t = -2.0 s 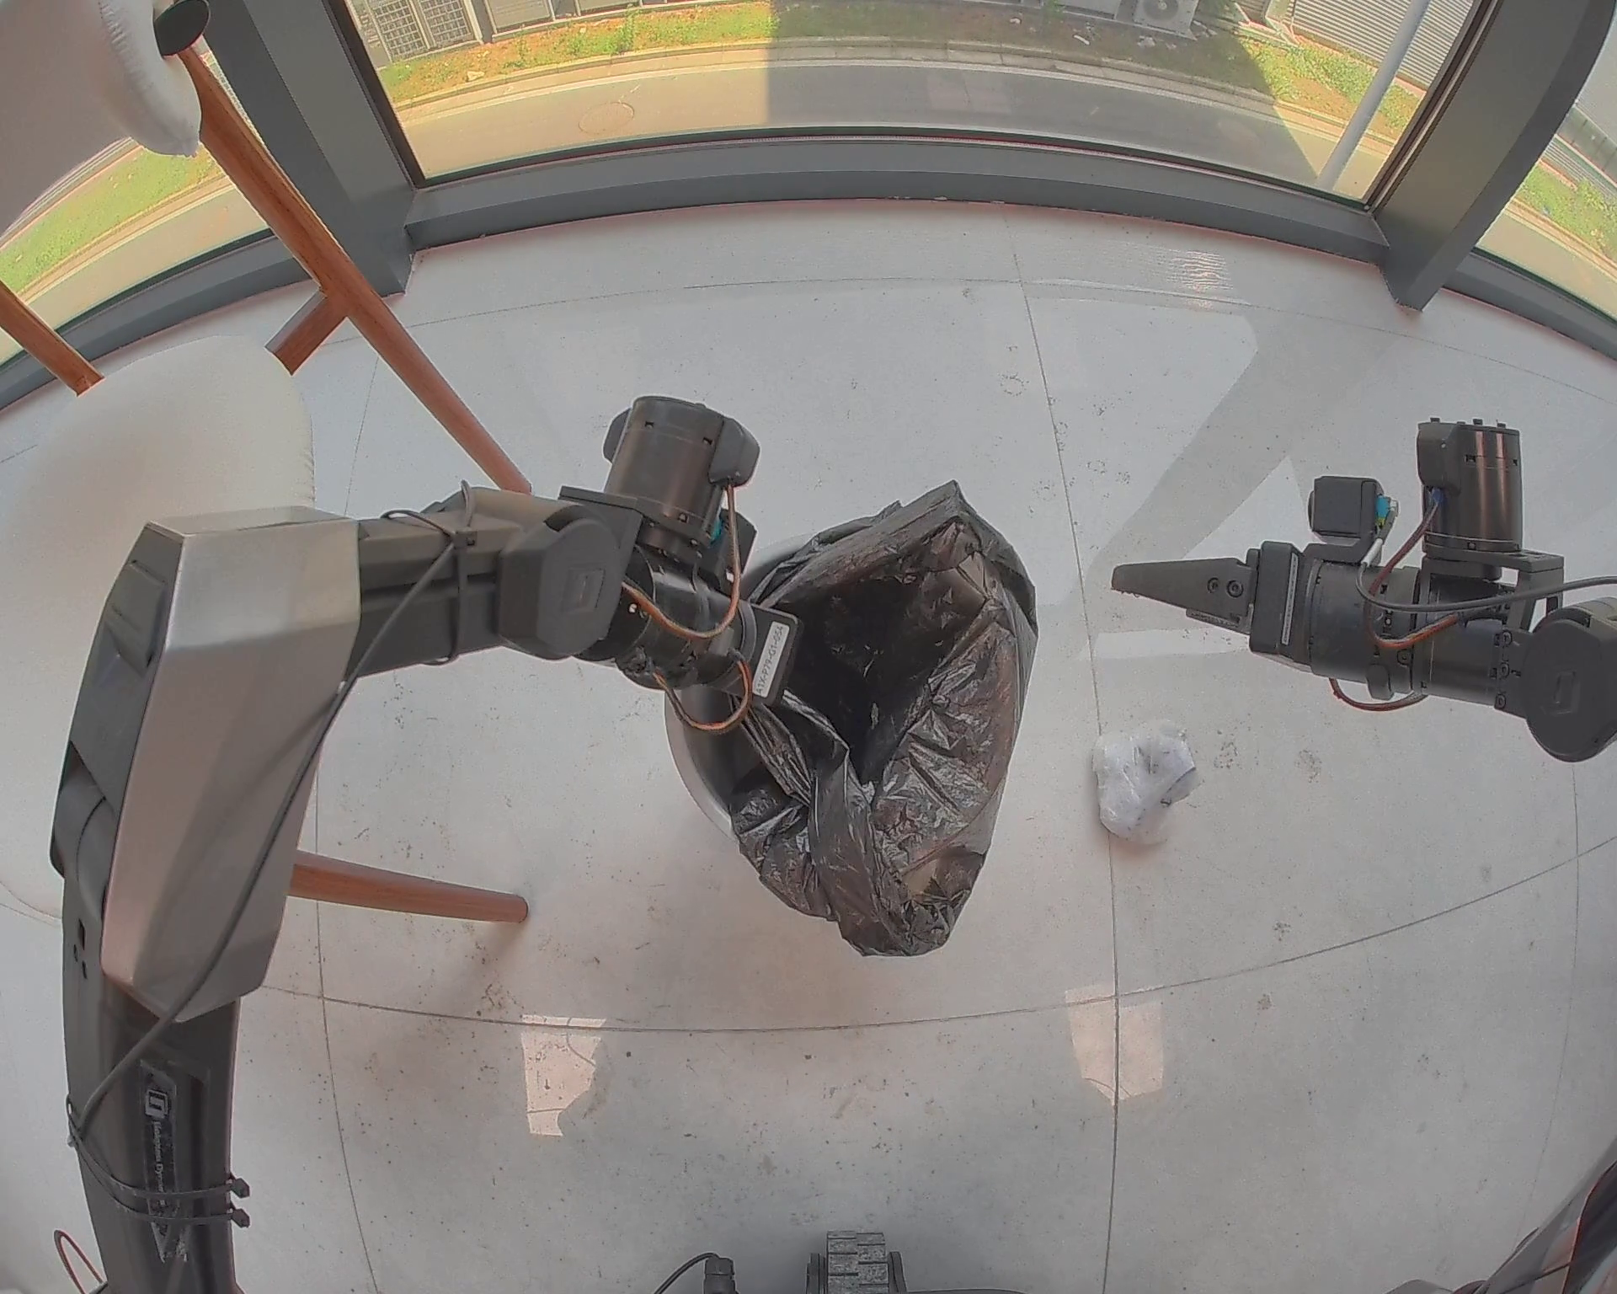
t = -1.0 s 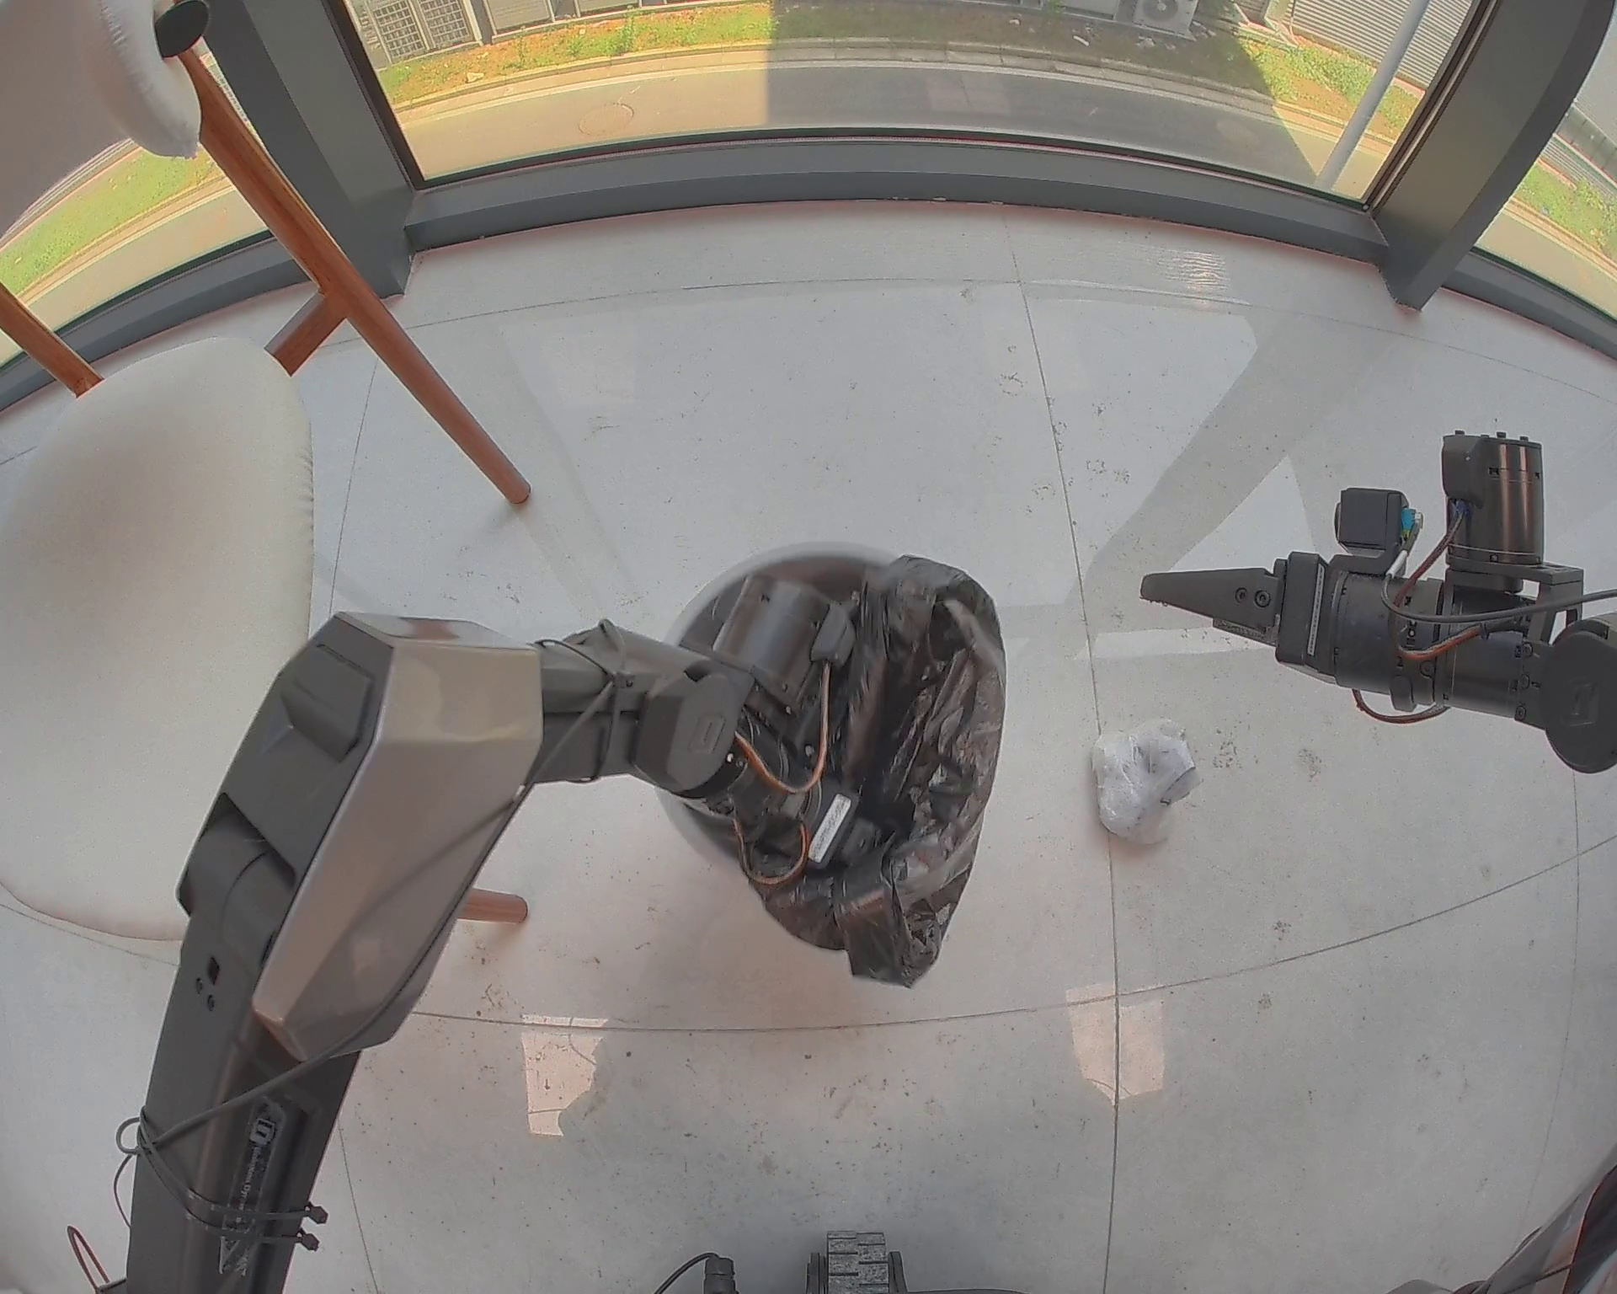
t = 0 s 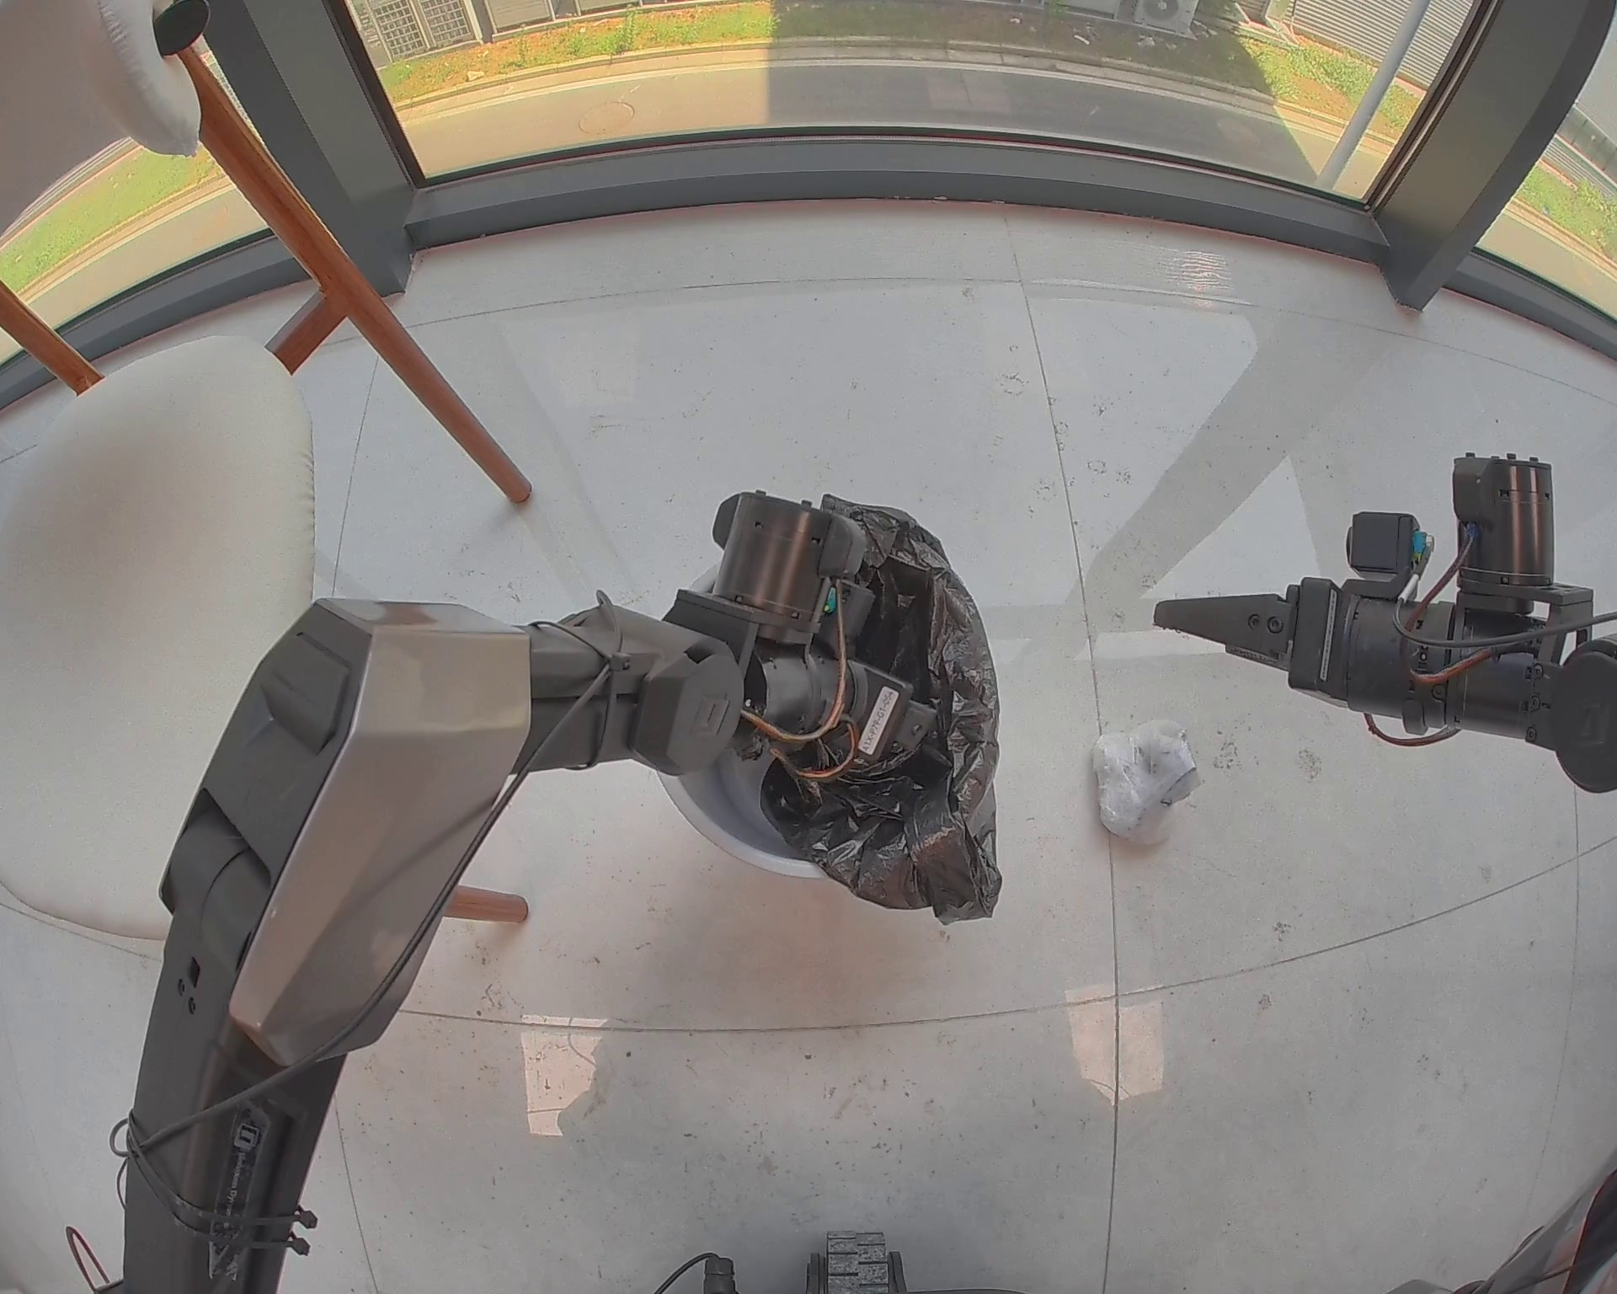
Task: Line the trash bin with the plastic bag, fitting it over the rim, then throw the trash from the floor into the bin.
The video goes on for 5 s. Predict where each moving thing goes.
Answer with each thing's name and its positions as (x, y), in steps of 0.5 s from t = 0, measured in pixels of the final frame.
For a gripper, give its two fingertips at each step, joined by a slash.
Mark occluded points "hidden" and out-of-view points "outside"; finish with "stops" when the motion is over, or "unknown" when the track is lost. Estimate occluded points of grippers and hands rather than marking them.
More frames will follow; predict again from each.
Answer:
black plastic bag: (879, 715) (877, 708) (877, 708) (877, 741) (877, 792) (877, 885) (877, 890) (877, 894) (877, 897) (877, 885) (877, 832)
round grey trash bin: (814, 710) (808, 710) (808, 710) (808, 741) (808, 790) (806, 888) (806, 893) (806, 898) (806, 902) (806, 891) (806, 838)
crumpled white trash: (1142, 781) (1142, 781) (1142, 781) (1143, 805) (1145, 841) (1147, 910) (1147, 914) (1147, 917) (1147, 920) (1147, 911) (1147, 871)
robot's left gripper: (804, 658)/(919, 711) (772, 592)/(904, 653) (575, 746)/(715, 840) (392, 858)/(533, 980) (412, 838)/(559, 951) (397, 933)/(608, 1025) (340, 920)/(571, 1043) (694, 833)/(994, 834) (890, 620)/(1119, 397) (882, 489)/(1042, 294) (914, 485)/(1078, 323)
robot's right gripper: (1160, 624)/(1228, 652) (1175, 641)/(1243, 669) (1205, 692)/(1271, 717) (1240, 784)/(1303, 800) (1244, 787)/(1306, 802) (1243, 805)/(1305, 818) (1239, 816)/(1302, 827) (1239, 834)/(1301, 844) (1239, 884)/(1302, 890) stops

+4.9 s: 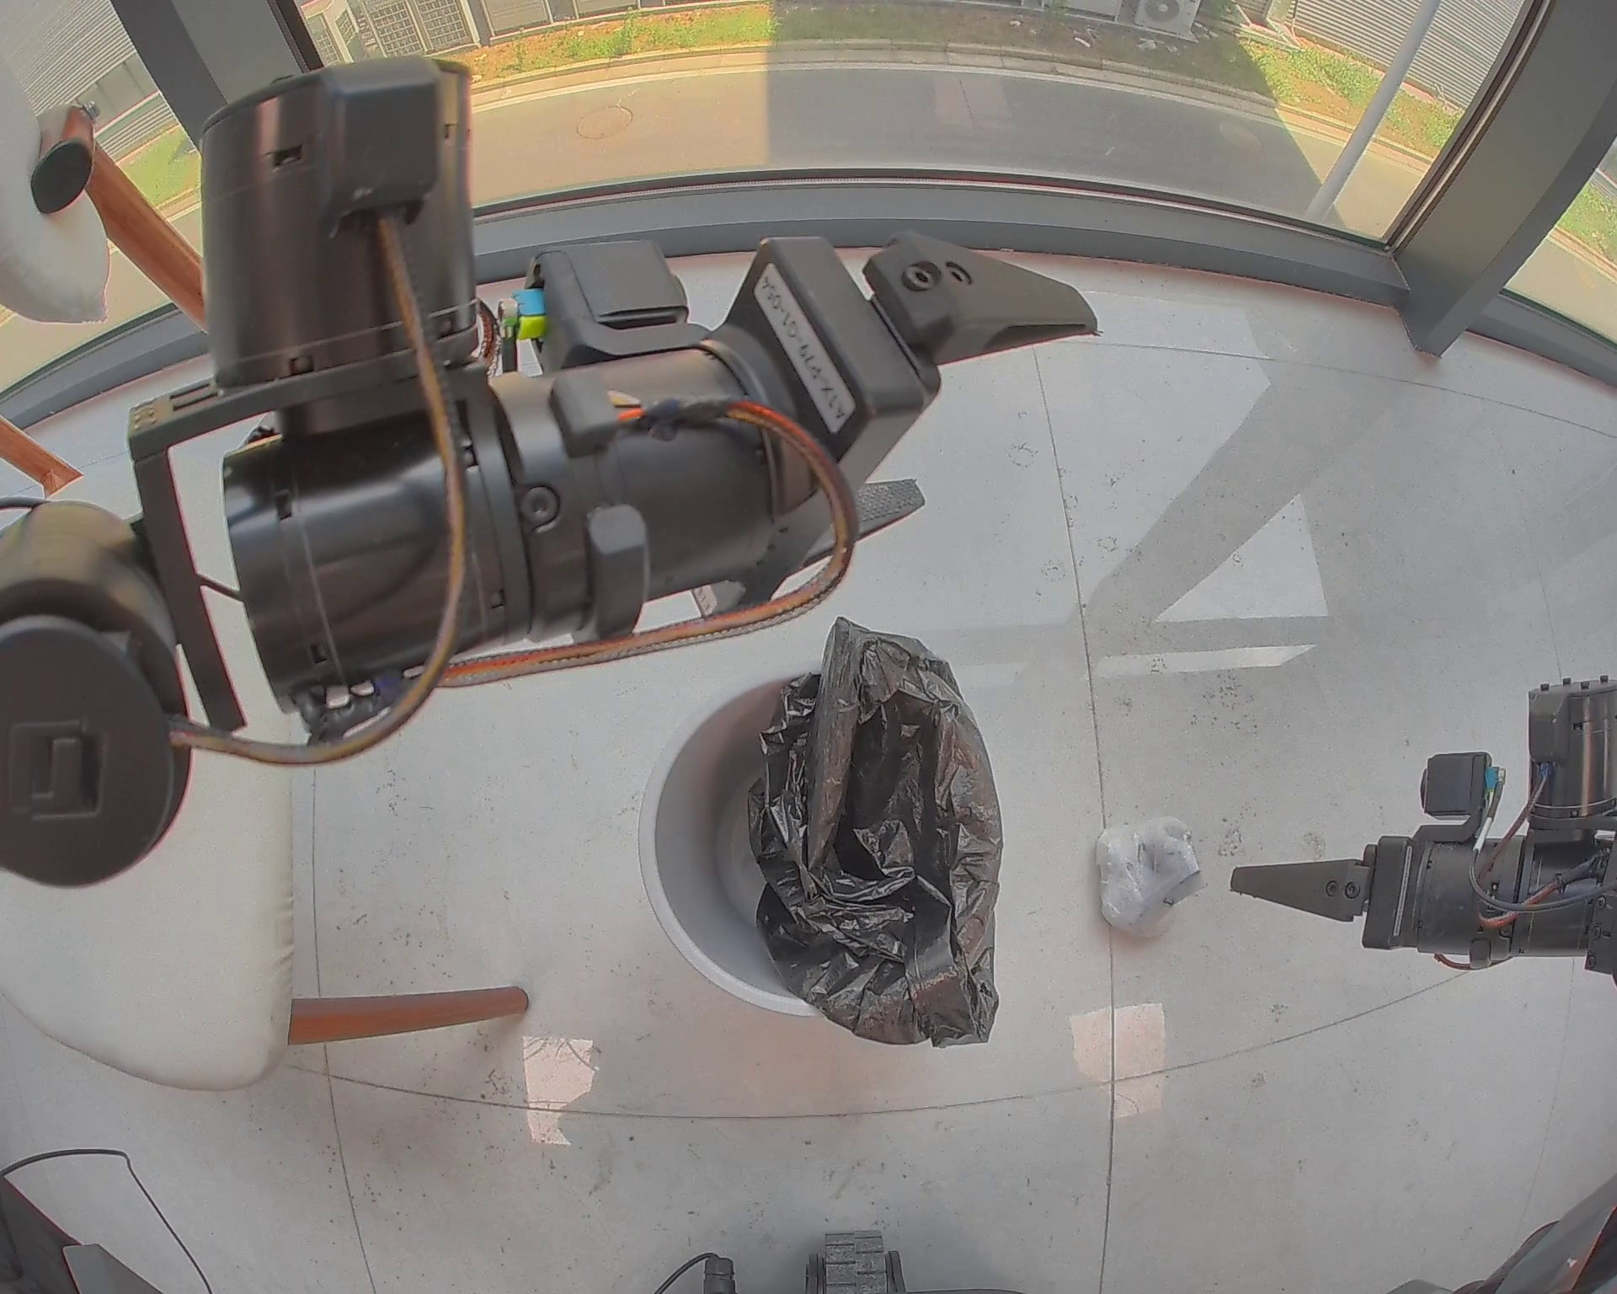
black plastic bag: (877, 837) (877, 816) (877, 816) (877, 816) (877, 816) (877, 816) (877, 821) (877, 826) (871, 859) (863, 894) (866, 869)
round grey trash bin: (806, 844) (806, 821) (806, 821) (806, 821) (806, 821) (806, 821) (806, 821) (806, 821) (801, 849) (793, 890) (793, 890)
robot's left gripper: (909, 488)/(1070, 313) (922, 417)/(1095, 325) (914, 529)/(1076, 494) (818, 659)/(981, 647) (759, 766)/(922, 771) (763, 824)/(913, 825) (736, 849)/(871, 851) (796, 895)/(804, 896) (751, 988)/(757, 990) (813, 926)/(819, 927) (843, 879)/(849, 880)

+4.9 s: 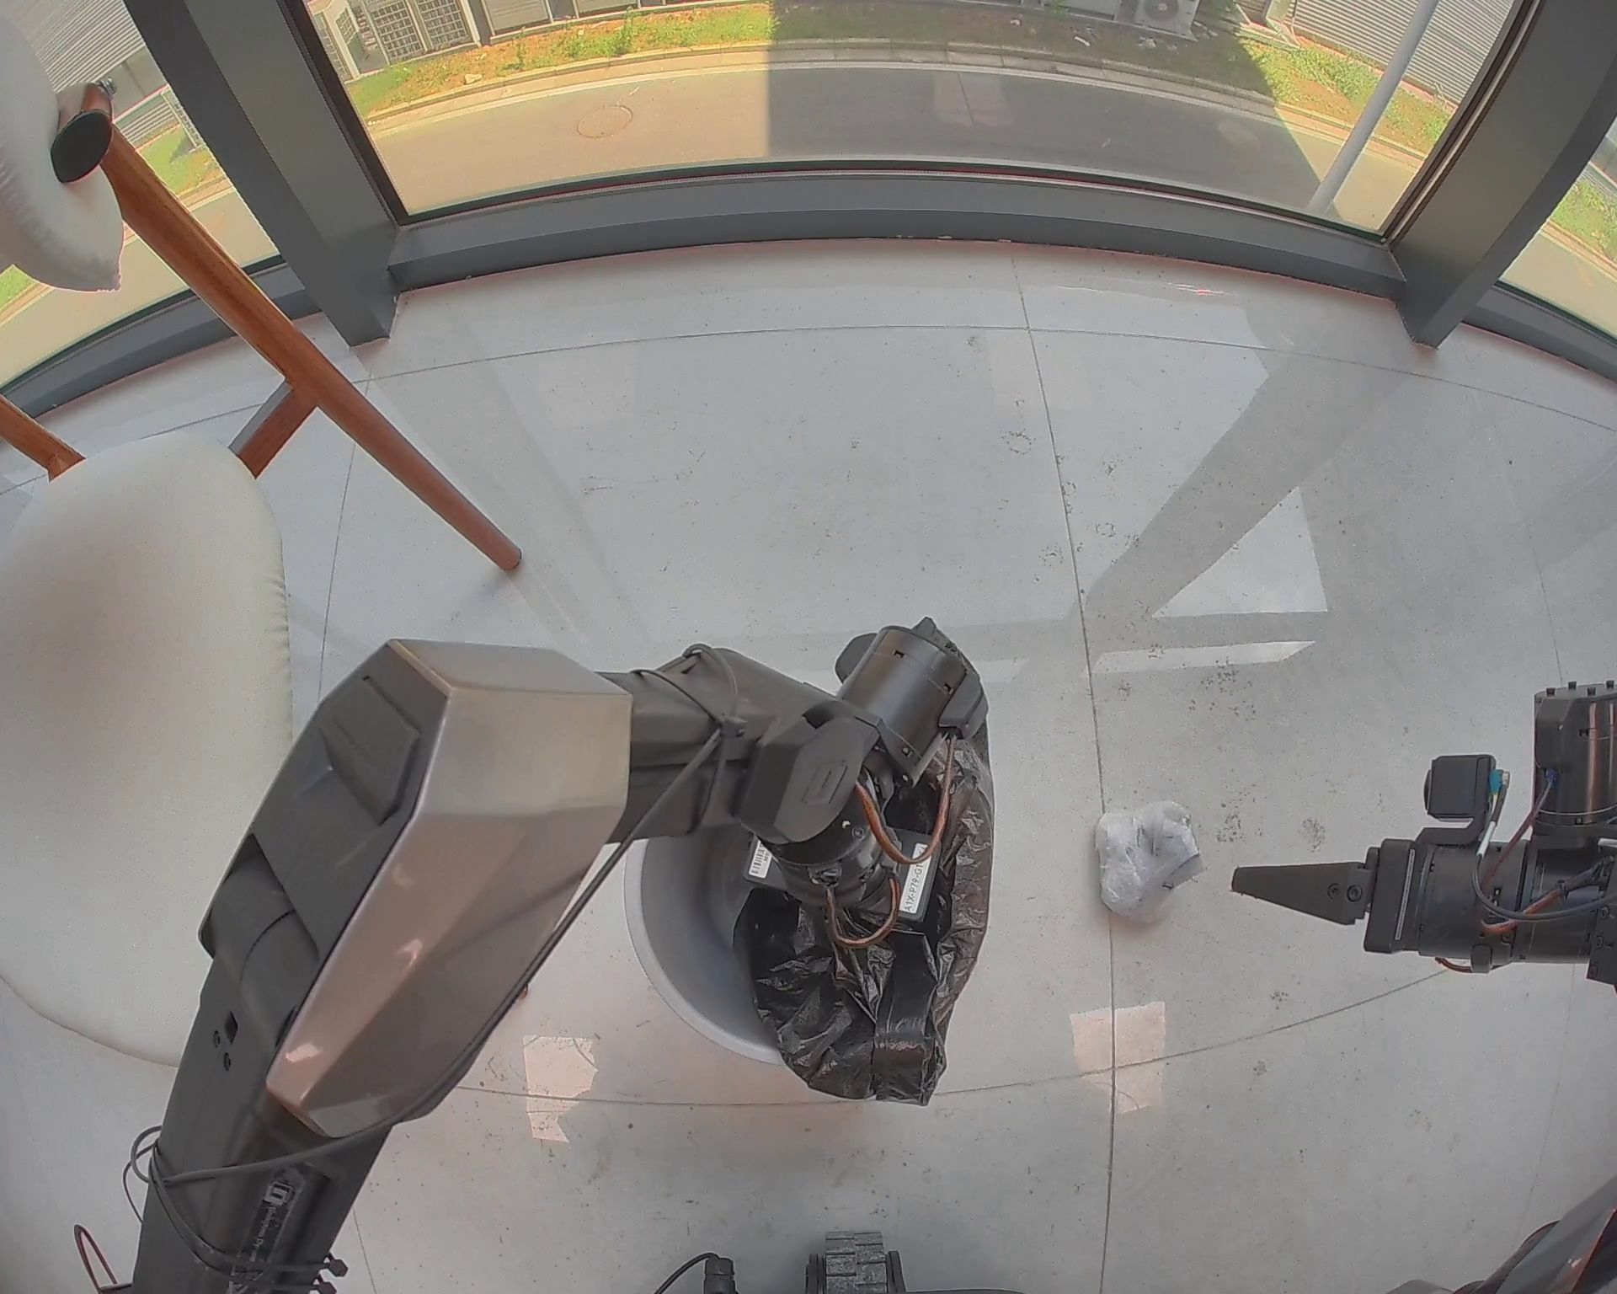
black plastic bag: (867, 872) (862, 857) (829, 859) (803, 859) (784, 863) (782, 864) (788, 861) (788, 859) (788, 859) (788, 855) (788, 813)
round grey trash bin: (793, 890) (793, 890) (793, 890) (793, 890) (793, 890) (793, 890) (793, 890) (793, 890) (793, 890) (794, 886) (796, 846)
robot's left gripper: (849, 884)/(855, 885) (815, 844)/(821, 846) (685, 828)/(691, 830) (600, 827)/(607, 830) (539, 833)/(546, 835) (468, 847)/(575, 882) (483, 830)/(616, 868) (530, 767)/(674, 801) (351, 859)/(524, 919) (367, 845)/(567, 930) (600, 738)/(801, 755)
robot's right gripper: (1238, 888)/(1301, 893) (1239, 903)/(1303, 907) (1246, 905)/(1309, 911) (1248, 906)/(1311, 912) (1248, 906)/(1311, 911) (1258, 908)/(1320, 915) (1258, 913)/(1321, 920) (1262, 920)/(1324, 926) (1273, 919)/(1335, 927) (1275, 931)/(1338, 940) (1282, 951)/(1345, 958)

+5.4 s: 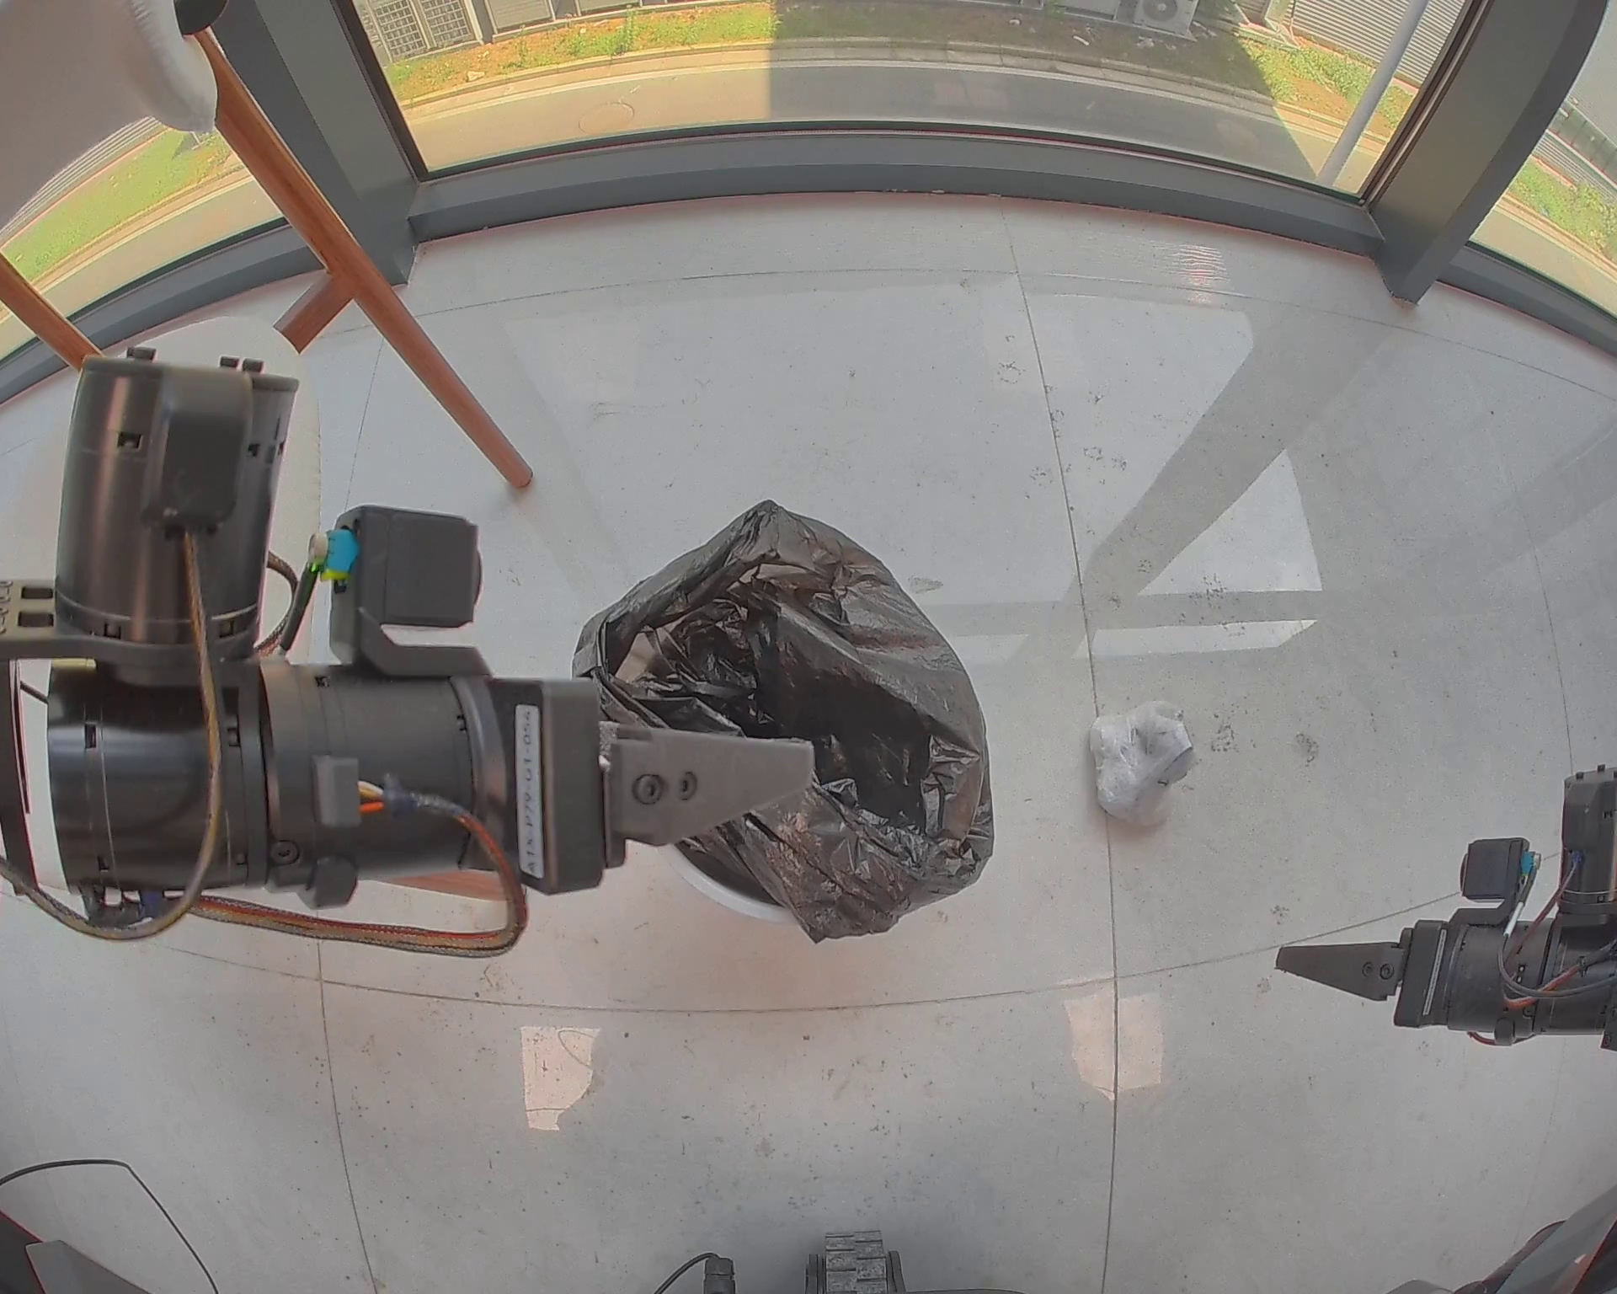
robot's left gripper: (614, 743)/(802, 765) (670, 701)/(860, 699) (685, 786)/(853, 725) (679, 753)/(824, 683) (700, 759)/(836, 695) (747, 740)/(753, 737) (678, 746)/(686, 744) (595, 793)/(602, 791) (509, 846)/(645, 816) (511, 873)/(643, 848) (471, 883)/(613, 855)

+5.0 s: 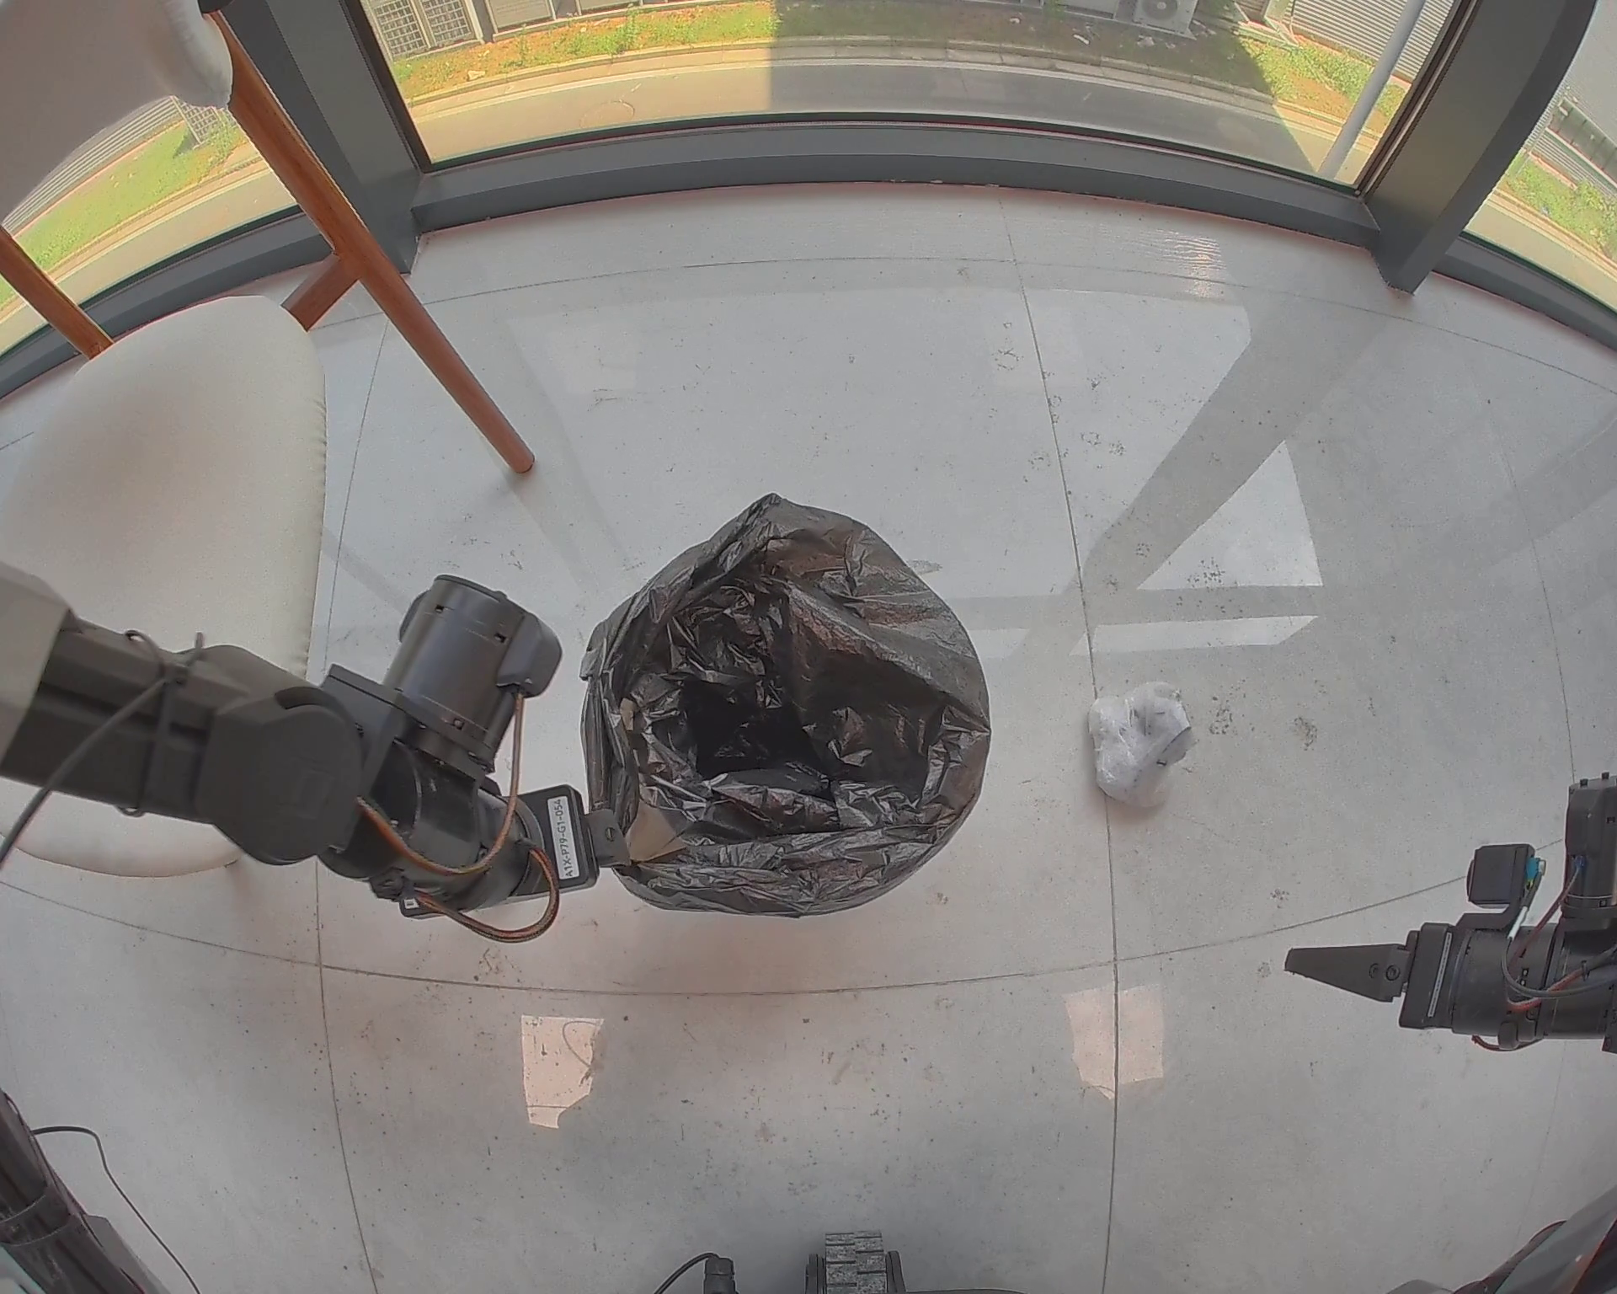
robot's left gripper: (471, 883)/(613, 855) (532, 739)/(671, 686) (508, 647)/(623, 583) (506, 669)/(624, 606) (538, 831)/(668, 789) (473, 869)/(602, 828) (496, 875)/(619, 835) (567, 805)/(716, 765) (561, 726)/(724, 731) (550, 659)/(717, 675) (524, 642)/(686, 649)
robot's right gripper: (1291, 967)/(1354, 975) (1293, 971)/(1357, 979) (1297, 972)/(1360, 981) (1297, 973)/(1360, 982) (1301, 969)/(1364, 980) (1303, 969)/(1366, 979) (1307, 956)/(1369, 968) (1311, 887)/(1377, 907) (1241, 767)/(1318, 789) (1164, 735)/(1241, 744) (1149, 727)/(1164, 727)

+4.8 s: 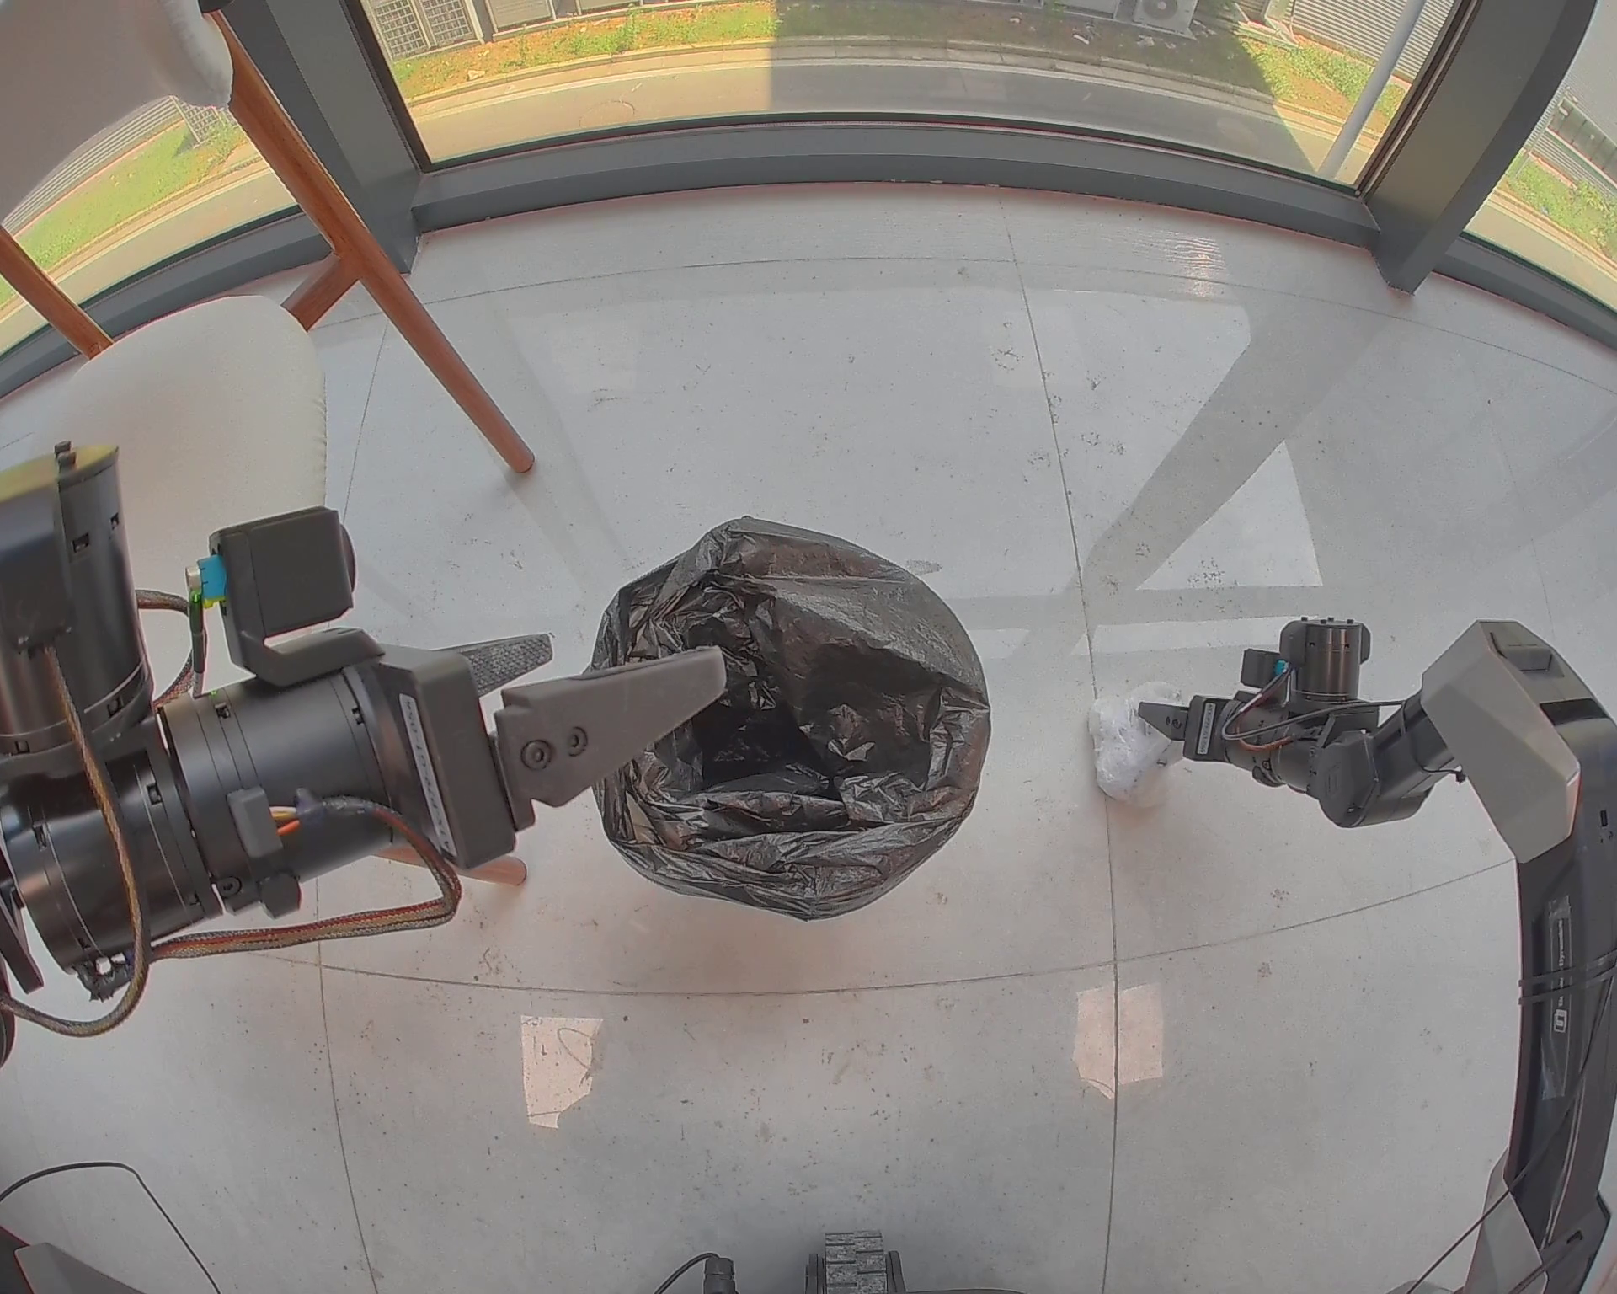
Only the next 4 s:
crumpled white trash: (1137, 743) (1134, 751) (1185, 634) (1028, 571) (955, 618) (882, 666) (808, 713) stops
robot's left gripper: (540, 649)/(706, 660) (511, 631)/(671, 633) (499, 586)/(659, 584) (430, 408)/(578, 355) (390, 351)/(531, 282) (305, 362)/(430, 286) (123, 650)/(226, 600) (90, 1061)/(198, 1104) (88, 1092)/(211, 1160)
robot's right gripper: (1144, 714)/(1212, 720) (1162, 732)/(1167, 732) (1204, 605)/(1210, 606) (1052, 523)/(1059, 525) (930, 417)/(1018, 467) (1133, 424)/(1228, 497) (1525, 705)/(1576, 735) (1549, 1031)/outside (1526, 1077)/(1611, 1025)

